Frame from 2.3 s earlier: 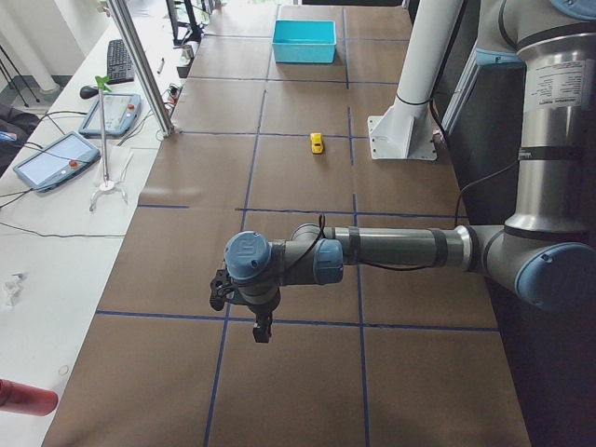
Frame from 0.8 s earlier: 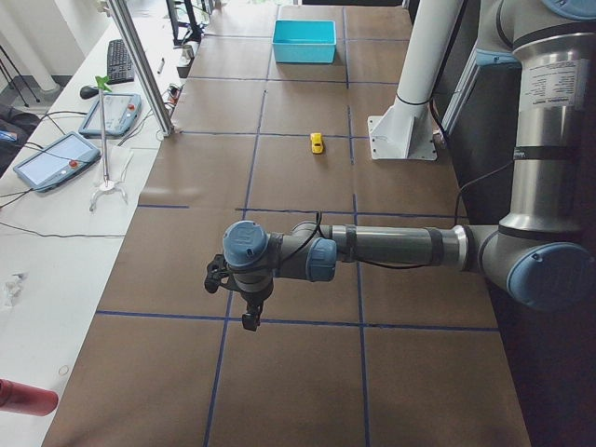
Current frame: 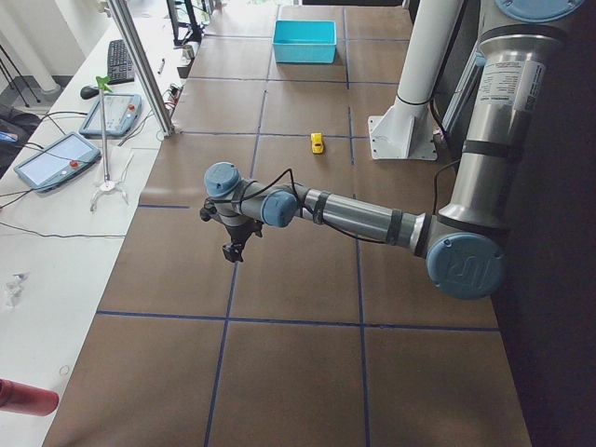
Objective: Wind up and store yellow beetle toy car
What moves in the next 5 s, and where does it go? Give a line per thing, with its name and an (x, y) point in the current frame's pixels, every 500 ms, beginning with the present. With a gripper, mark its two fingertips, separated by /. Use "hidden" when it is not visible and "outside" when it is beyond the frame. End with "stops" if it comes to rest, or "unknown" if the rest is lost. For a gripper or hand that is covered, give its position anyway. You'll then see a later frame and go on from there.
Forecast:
robot's left gripper: (241, 260)/(259, 237) (245, 216)/(265, 199) (252, 183)/(273, 171) (271, 151)/(292, 145) (287, 116)/(308, 113) (299, 112)/(320, 109) (302, 118)/(322, 116) (300, 127)/(321, 127) (306, 134)/(326, 134) (306, 137)/(324, 137) (303, 135)/(314, 135)

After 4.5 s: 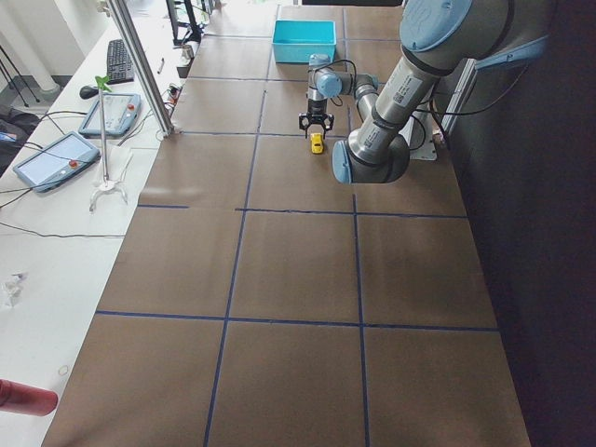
yellow beetle toy car: (317, 142) (310, 140) (298, 130) (296, 127) (296, 127) (296, 128) (295, 129) (295, 133) (295, 137) (296, 142) (297, 147)
robot's left gripper: (306, 137)/(324, 137) (303, 135)/(314, 135) (290, 123)/(301, 124) (291, 121)/(302, 121) (291, 121)/(302, 121) (290, 121)/(300, 122) (289, 123)/(300, 124) (290, 127)/(301, 128) (291, 132)/(302, 133) (291, 137)/(302, 138) (292, 142)/(303, 144)

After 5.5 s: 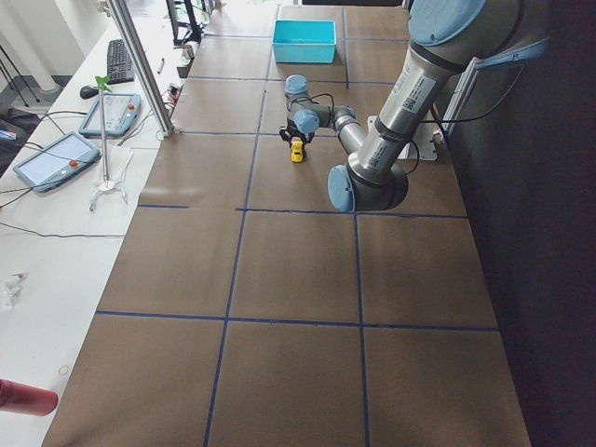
yellow beetle toy car: (297, 152) hidden hidden hidden (302, 68) stops
robot's left gripper: (292, 147)/(303, 148) (290, 147)/(306, 149) (287, 146)/(308, 148) (288, 146)/(308, 148) (287, 146)/(307, 148) (276, 147)/(297, 148) (253, 147)/(275, 148) (238, 143)/(261, 144) (221, 170)/(246, 169) (225, 234)/(251, 224) (234, 287)/(252, 263)
robot's right gripper: (304, 2)/outside (304, 2)/outside (303, 2)/outside (303, 2)/outside (303, 1)/outside (303, 1)/outside outside outside outside (296, 14)/(286, 10) (299, 38)/(284, 33)

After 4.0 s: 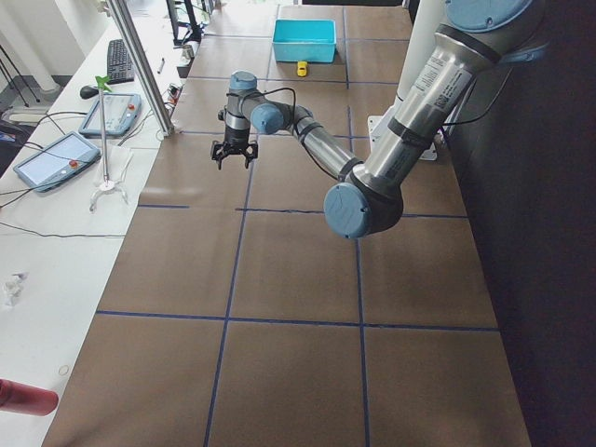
yellow beetle toy car: (302, 68) (302, 68) (302, 68) (302, 68) (302, 68) (302, 68) (303, 65) (305, 60) (306, 55) (314, 39) (317, 29)
robot's left gripper: (221, 170)/(246, 169) (225, 234)/(251, 224) (234, 287)/(252, 263) (255, 314)/(261, 282) (267, 329)/(270, 294) (268, 328)/(272, 293) (272, 330)/(275, 295) stops
robot's right gripper: outside (296, 14)/(286, 10) (299, 38)/(284, 33) (304, 50)/(287, 48) (310, 63)/(293, 62) (311, 67)/(295, 67) (311, 70)/(296, 69) (308, 71)/(299, 70) (312, 57)/(304, 57) (322, 35)/(313, 34) (320, 34)/(312, 34)

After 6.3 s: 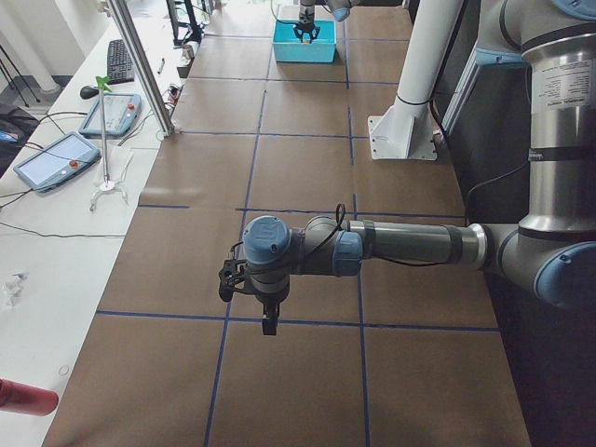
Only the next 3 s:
robot's right gripper: (309, 48)/(301, 48) (310, 49)/(298, 48) (312, 40)/(295, 39) (309, 15)/(295, 12) outside outside outside

